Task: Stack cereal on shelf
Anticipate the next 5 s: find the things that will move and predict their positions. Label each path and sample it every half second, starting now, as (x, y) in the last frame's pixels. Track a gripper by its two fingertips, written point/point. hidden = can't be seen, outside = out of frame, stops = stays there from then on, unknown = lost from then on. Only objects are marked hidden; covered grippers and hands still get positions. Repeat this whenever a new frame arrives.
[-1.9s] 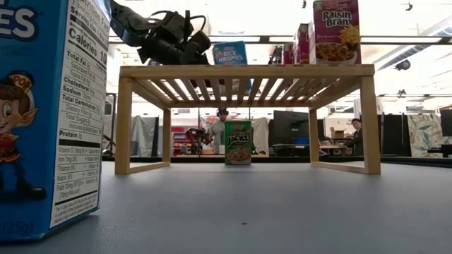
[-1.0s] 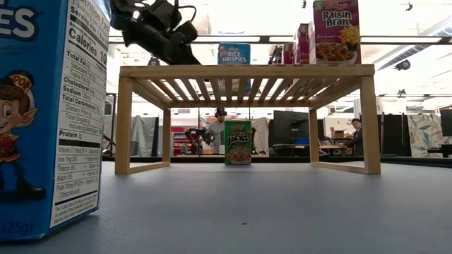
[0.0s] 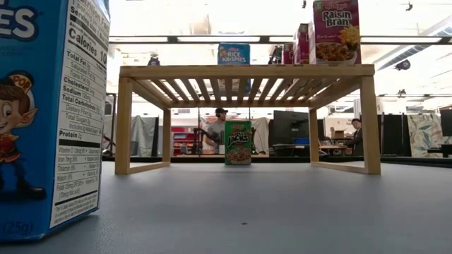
robot's left gripper: outside outside outside outside outside outside outside outside outside (154, 4)/outside outside

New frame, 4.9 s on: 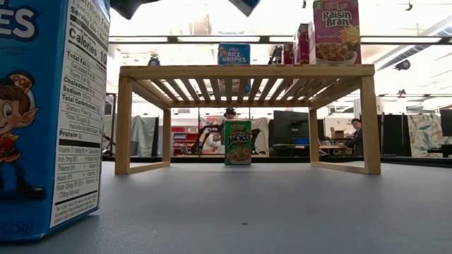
blue Rice Krispies box: (245, 0) (240, 3) (235, 6) (230, 8) (223, 6) (218, 10) (231, 28) (235, 38) (237, 46) (239, 50) (239, 50)
robot's left gripper: outside outside (223, 4)/outside (223, 3)/outside (217, 9)/(218, 1) (210, 13)/(209, 4) (226, 37)/(226, 29) (231, 54)/(231, 47) (229, 57)/(230, 51) (232, 64)/(234, 58) (232, 69)/(233, 61)

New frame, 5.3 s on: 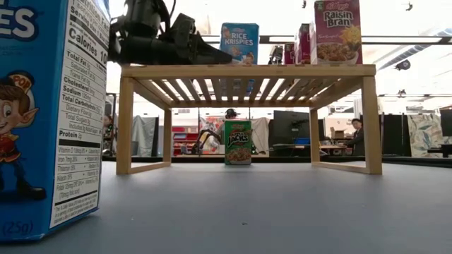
blue Rice Krispies box: (44, 109) (44, 109) (44, 109) (44, 109) (44, 109) (43, 109) (67, 82) (97, 48) (128, 14) (158, 10) (188, 13)
robot's left gripper: (228, 69)/(230, 60) (196, 58)/(194, 48) outside outside outside (32, 33)/outside (11, 78)/outside outside outside outside (205, 7)/outside

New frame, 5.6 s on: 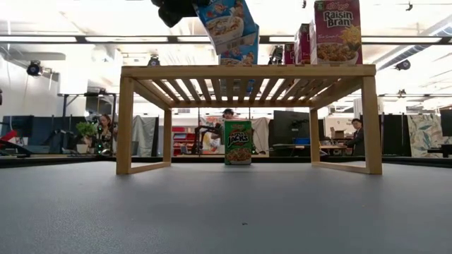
blue Rice Krispies box: (224, 18) (234, 19) (240, 23) (242, 30) (243, 35) stops
robot's left gripper: (207, 13)/(205, 4) (219, 25)/(217, 18) (223, 22)/(222, 15) (227, 38)/(226, 32) (224, 36)/(222, 25) (191, 26)/(188, 14) (163, 4)/outside (158, 6)/outside (159, 7)/outside (160, 12)/outside (161, 9)/outside

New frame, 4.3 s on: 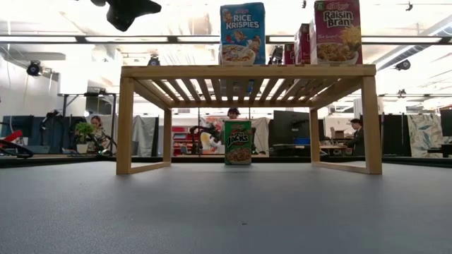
robot's left gripper: (159, 10)/outside (160, 10)/outside (162, 6)/outside (164, 1)/outside (164, 1)/outside (164, 5)/outside (169, 10)/outside (177, 13)/outside (176, 16)/outside (174, 22)/(169, 5) (173, 24)/(168, 7)
robot's right gripper: outside outside outside (279, 25)/(280, 31) (273, 57)/(272, 61) (290, 6)/(289, 12) outside outside outside outside outside

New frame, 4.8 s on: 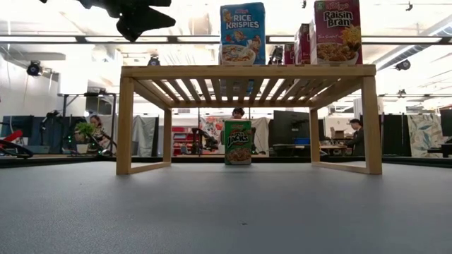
green Apple Jacks box: hidden hidden hidden hidden hidden hidden hidden (250, 0) (217, 3) (210, 6) (207, 5)
robot's left gripper: (173, 24)/(168, 7) (173, 25)/(168, 8) (172, 25)/(166, 7) (172, 25)/(166, 7) (172, 25)/(166, 7) (172, 24)/(166, 6) (174, 18)/outside (180, 2)/outside (196, 1)/outside (208, 5)/outside (204, 1)/outside

